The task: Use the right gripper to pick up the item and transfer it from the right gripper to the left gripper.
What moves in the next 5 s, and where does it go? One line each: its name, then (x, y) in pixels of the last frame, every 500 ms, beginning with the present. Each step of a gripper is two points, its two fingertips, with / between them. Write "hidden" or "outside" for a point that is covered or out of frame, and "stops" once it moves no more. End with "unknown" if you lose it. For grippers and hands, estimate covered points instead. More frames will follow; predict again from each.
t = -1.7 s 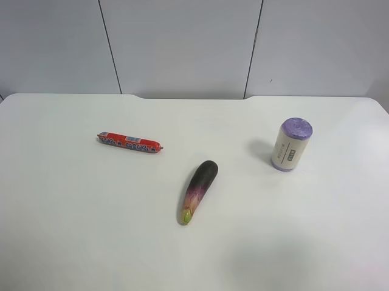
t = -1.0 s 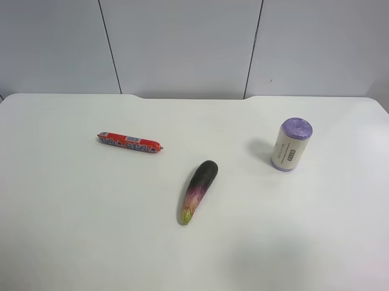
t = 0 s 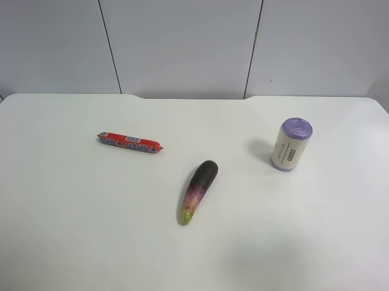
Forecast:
purple bag roll with white label: (291, 144) (291, 144) (291, 144) (291, 144) (291, 144) (291, 144) (291, 144) (293, 144) (290, 115) (281, 98) (244, 103)
right gripper: outside outside (341, 87)/(388, 85) (318, 103)/(366, 101) (288, 124)/(335, 122) (279, 138)/(323, 136) (278, 144)/(315, 142) (282, 143)/(311, 141) (280, 113)/(309, 112) (272, 94)/(301, 92) (236, 98)/(264, 93)

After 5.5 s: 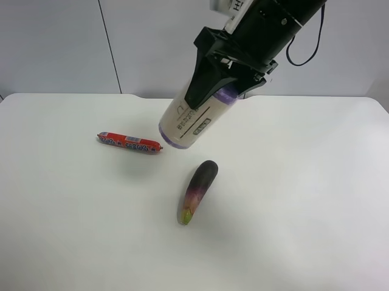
purple bag roll with white label: (199, 112) (175, 119) (165, 118) (156, 117) (147, 116) (145, 115) (143, 116) (142, 118) stops
left gripper: outside (87, 178)/(64, 115) (110, 176)/(88, 113) (138, 169)/(116, 107) (155, 161)/(133, 102) (154, 160)/(134, 105) (147, 154)/(134, 112) (144, 159)/(131, 115) stops
right gripper: (190, 106)/(218, 99) (165, 114)/(193, 105) (155, 113)/(183, 104) (146, 109)/(174, 101) (137, 105)/(166, 98) (132, 103)/(163, 96) (130, 104)/(166, 99) (125, 106)/(175, 104) (136, 106)/(188, 99) (166, 106)/(209, 84) (232, 149)/(261, 101)

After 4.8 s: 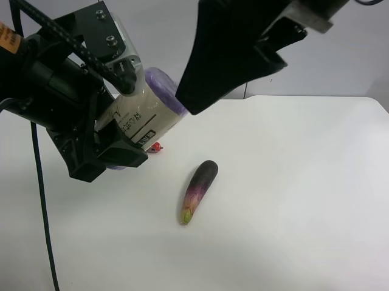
purple bag roll with white label: (141, 119) (141, 119) (142, 118) (142, 118) (142, 118) (142, 118) (140, 117) (133, 111) (90, 92) (42, 102) (61, 147)
left gripper: (143, 161)/(130, 116) (143, 160)/(130, 116) (144, 159)/(131, 115) (144, 159)/(131, 115) (144, 159)/(131, 115) (144, 159)/(131, 115) (143, 158)/(130, 115) (135, 152)/(121, 110) (99, 123)/(77, 93) (59, 128)/(31, 108) (73, 168)/(47, 153)
right gripper: (185, 105)/(222, 76) (292, 208)/(312, 139) (348, 273)/(360, 192) outside outside outside outside outside outside outside outside

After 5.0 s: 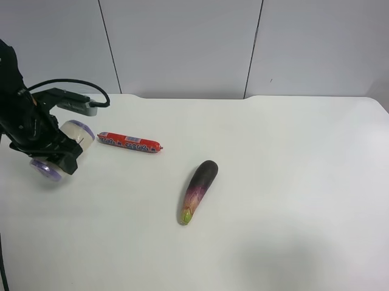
purple bag roll with white label: (63, 151) (76, 163) (83, 163) stops
left gripper: (74, 172)/(49, 156) (85, 181)/(60, 168) (94, 180)/(57, 170) (98, 181)/(54, 172) (86, 164)/(40, 155) outside outside outside outside outside outside

